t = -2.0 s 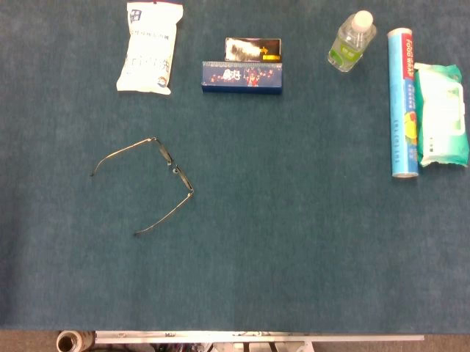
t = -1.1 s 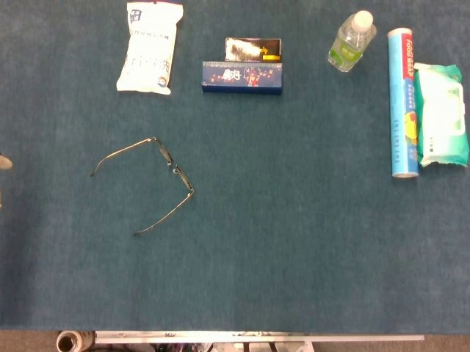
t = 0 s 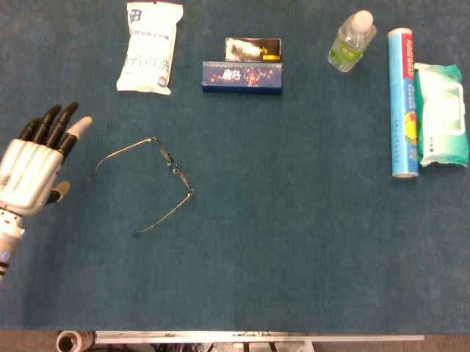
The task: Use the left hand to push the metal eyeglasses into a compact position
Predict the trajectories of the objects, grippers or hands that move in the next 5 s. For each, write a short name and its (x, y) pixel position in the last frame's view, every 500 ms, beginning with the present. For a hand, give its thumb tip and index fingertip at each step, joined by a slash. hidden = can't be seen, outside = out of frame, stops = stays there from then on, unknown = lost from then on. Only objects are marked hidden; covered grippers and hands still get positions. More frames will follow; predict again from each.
metal eyeglasses: (149, 181) (149, 181) (149, 181) (149, 181) (149, 181) (148, 181) (140, 182) (121, 184) (104, 188) (101, 191) (101, 191)
left robot hand: (68, 183)/(91, 119) (90, 185)/(119, 134) (110, 178)/(145, 138) (133, 174)/(166, 145) (149, 174)/(181, 151) (153, 172)/(181, 152) (136, 172)/(161, 150) (112, 173)/(135, 151) (83, 175)/(101, 155) (70, 180)/(87, 158) (60, 168)/(81, 138)

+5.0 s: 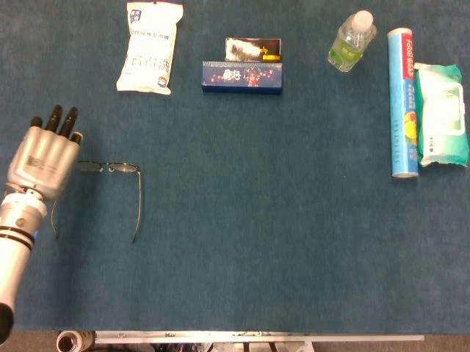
metal eyeglasses: (101, 191) (101, 191) (101, 191) (101, 191) (101, 191) (101, 191) (100, 190) (99, 183) (101, 155) stops
left robot hand: (60, 168)/(81, 138) (50, 169)/(62, 180) (69, 163)/(82, 179) (68, 161)/(82, 179) (74, 160)/(88, 180) (74, 159)/(87, 177) (73, 158)/(87, 175) (77, 153)/(89, 171) (90, 147)/(102, 163) (83, 138)/(97, 156) (54, 124)/(76, 133)

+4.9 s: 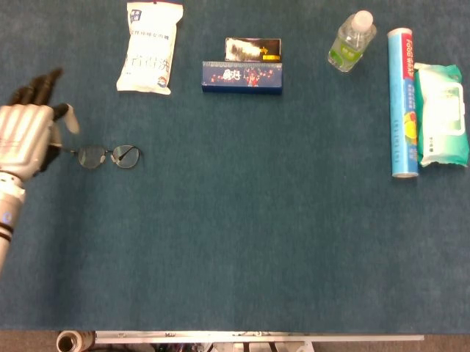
metal eyeglasses: (99, 155) (99, 155) (99, 155) (99, 155) (101, 155) (105, 155) (108, 156) stops
left robot hand: (54, 124)/(76, 133) outside outside (11, 136)/(0, 68) (38, 133)/(25, 65) (63, 133)/(54, 66) (82, 138)/(77, 73) (93, 145)/(91, 81) (98, 149)/(96, 85) (92, 147)/(86, 80) (99, 148)/(93, 76)

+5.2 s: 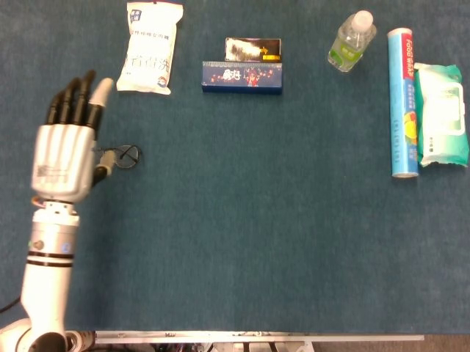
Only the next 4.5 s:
left robot hand: (111, 152)/(110, 79) (140, 148)/(147, 80) (131, 143)/(137, 75) (112, 143)/(115, 75) (99, 145)/(100, 78) (93, 154)/(92, 88) (92, 159)/(90, 94) (95, 159)/(94, 95) (82, 160)/(79, 95) (20, 181)/(16, 109)

